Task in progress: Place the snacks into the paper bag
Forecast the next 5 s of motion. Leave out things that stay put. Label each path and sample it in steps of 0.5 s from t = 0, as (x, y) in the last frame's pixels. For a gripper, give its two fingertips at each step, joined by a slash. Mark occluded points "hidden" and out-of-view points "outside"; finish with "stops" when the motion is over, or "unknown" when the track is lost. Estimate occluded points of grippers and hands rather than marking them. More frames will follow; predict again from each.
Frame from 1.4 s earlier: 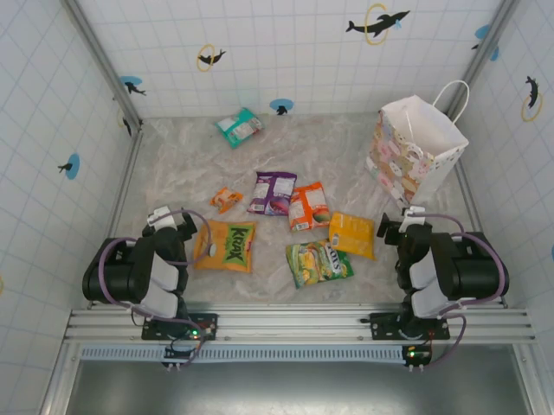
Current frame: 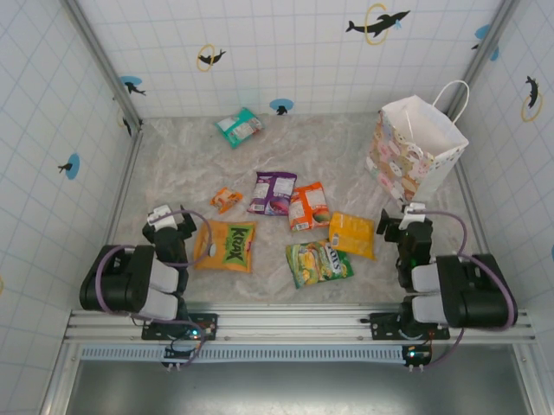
patterned paper bag: (416, 153) (416, 153) (416, 153) (416, 153) (415, 153) (413, 155) (404, 163) (388, 154) (384, 151) stops
robot's left gripper: (153, 217)/(181, 207) (181, 181)/(202, 177) (228, 172)/(244, 175) (229, 183)/(245, 187) (230, 181)/(245, 185) (227, 179)/(243, 183) (226, 178)/(242, 182) (226, 179)/(242, 183) (225, 180)/(242, 184) (232, 179)/(247, 183) (280, 202)/(290, 203)
robot's right gripper: (384, 210)/(415, 213) (374, 200)/(405, 199) (388, 157)/(424, 154) (398, 128)/(430, 123) (391, 140)/(410, 137) (397, 139)/(397, 139) (392, 143)/(392, 143) (373, 132)/(373, 132) (358, 129)/(376, 130) (371, 114)/(393, 114) (378, 168)/(397, 169)

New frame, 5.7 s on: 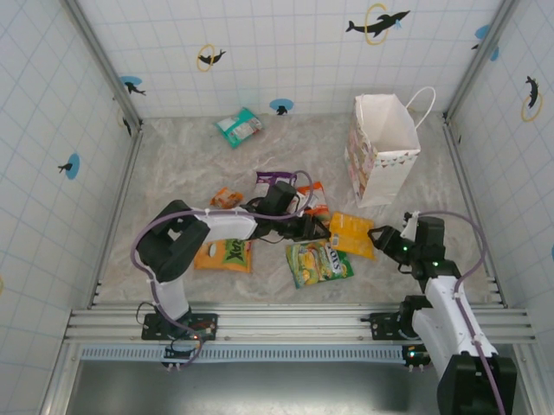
yellow snack packet: (351, 234) (351, 234) (352, 229) (354, 216) (356, 202) (376, 173) (401, 140) hidden hidden hidden hidden
robot's left gripper: (320, 237)/(330, 236) (334, 240)/(343, 238) (343, 237)/(343, 237) (340, 224)/(340, 224) (342, 214)/(342, 214) (339, 205)/(342, 208) (314, 185)/(327, 194) (302, 187)/(317, 196) (299, 189)/(314, 196) (293, 225)/(307, 227) (275, 268)/(289, 266)
robot's right gripper: (368, 231)/(380, 240) (363, 239)/(371, 245) (362, 237)/(372, 244) (366, 215)/(377, 217) (358, 214)/(363, 210) (363, 208)/(364, 207) (399, 156)/(401, 156) (401, 122)/(405, 123) (393, 121)/(409, 125) (370, 178)/(384, 180) (341, 244)/(353, 247)

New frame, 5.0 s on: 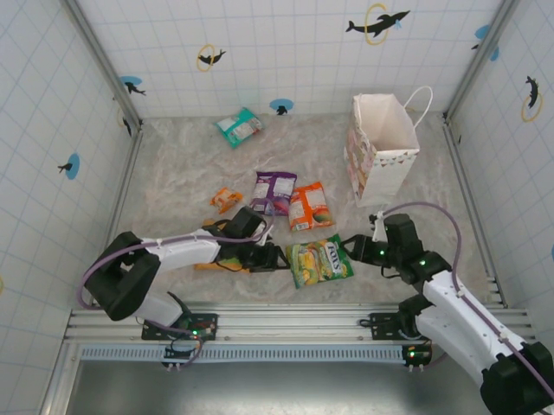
green Fox's candy packet: (319, 261) (319, 261) (319, 261) (317, 256) (315, 245) (312, 236) (310, 230) (316, 228) (324, 222) (343, 178) (370, 132)
robot's left gripper: (275, 269)/(289, 266) (280, 272)/(292, 268) (287, 267)/(298, 263) (301, 261)/(308, 258) (304, 251)/(306, 251) (297, 232)/(299, 234) (295, 227)/(296, 231) (301, 223)/(302, 227) (303, 218)/(306, 226) (289, 201)/(303, 216) (286, 199)/(302, 214)
robot's right gripper: (341, 245)/(353, 248) (335, 259)/(345, 263) (334, 262)/(343, 266) (334, 261)/(341, 265) (340, 243)/(351, 245) (342, 231)/(359, 228) (330, 232)/(345, 219) (324, 235)/(331, 222) (327, 230)/(328, 227) (347, 183)/(351, 180) (389, 115)/(394, 114)

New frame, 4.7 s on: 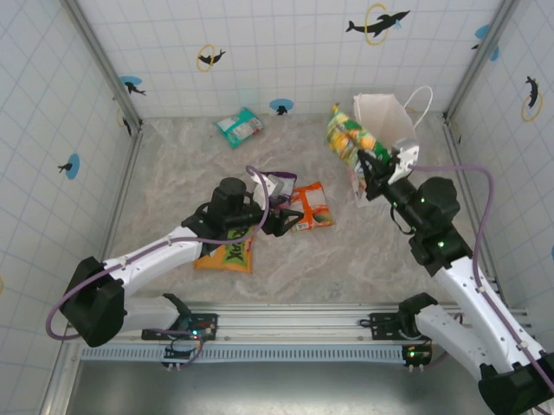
green Fox's candy packet: (357, 144) (379, 124) (392, 113) (381, 140) (381, 146) stops
orange and white snack packet: (309, 207) (309, 207) (309, 207) (309, 207) (309, 207) (309, 207) (309, 210) (310, 215) (316, 220) (322, 225) (325, 228)
robot's left gripper: (286, 200)/(302, 215) (286, 196)/(302, 210) (285, 197)/(302, 210) (284, 196)/(301, 208) (277, 200)/(296, 205) (296, 183)/(312, 186) (300, 189)/(315, 192) (297, 204)/(311, 206) (302, 221)/(316, 223) (299, 216)/(311, 218) (300, 219)/(309, 220)
robot's right gripper: (360, 151)/(364, 149) (409, 105)/(414, 105) (397, 110)/(401, 111) (397, 104)/(411, 107) (372, 154)/(386, 156) (337, 218)/(348, 222) (333, 235)/(343, 241) (336, 236)/(346, 243) (335, 240)/(346, 248) (348, 228)/(356, 238) (344, 231)/(352, 241)

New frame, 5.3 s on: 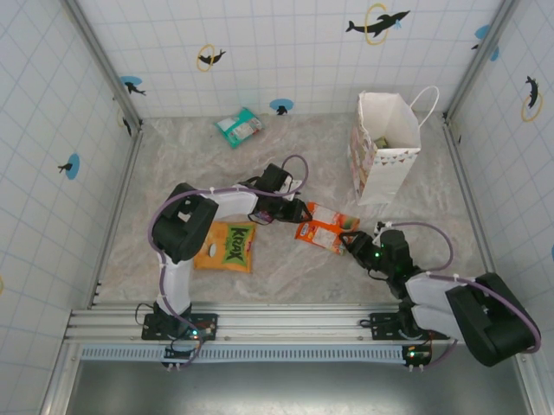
robot's left gripper: (303, 219)/(311, 220) (306, 219)/(314, 220) (307, 220)/(315, 220) (303, 214)/(317, 215) (288, 197)/(307, 199) (277, 190)/(297, 193) (289, 210)/(305, 211) (303, 229)/(316, 229) (316, 232)/(326, 230) (323, 232)/(327, 231) (323, 228)/(324, 227)
robot's right gripper: (340, 234)/(347, 244) (337, 235)/(343, 243) (336, 237)/(340, 242) (342, 234)/(344, 236) (345, 227)/(347, 228) (345, 195)/(347, 195) (347, 210)/(356, 213) (351, 245)/(360, 251) (348, 245)/(353, 249) (346, 245)/(350, 247) (346, 234)/(354, 238)

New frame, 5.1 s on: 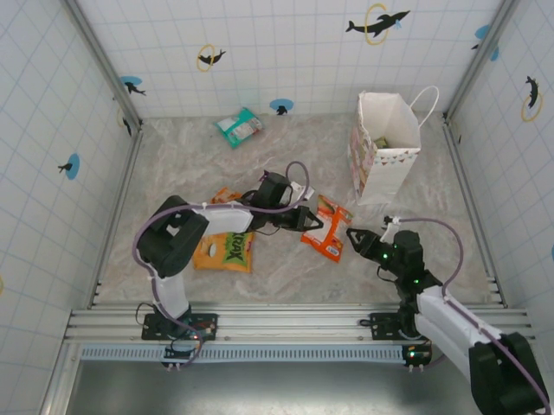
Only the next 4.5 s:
orange and white snack packet: (327, 227) (319, 214) (323, 210) (334, 196) (345, 181) (356, 167) (387, 127) (409, 98) hidden hidden
robot's left gripper: (321, 226)/(322, 226) (311, 214)/(312, 215) (312, 214)/(312, 215) (314, 215)/(314, 216) (312, 209)/(315, 216) (292, 197)/(309, 206) (284, 196)/(306, 205) (283, 194)/(305, 203) (284, 194)/(305, 203) (261, 190)/(284, 193)
robot's right gripper: (347, 230)/(355, 234) (352, 215)/(362, 215) (341, 221)/(348, 218) (333, 220)/(335, 215) (337, 215)/(338, 214) (356, 172)/(359, 171) (397, 111)/(401, 111) (406, 101)/(410, 102) (396, 107)/(410, 108) (368, 128)/(384, 127)

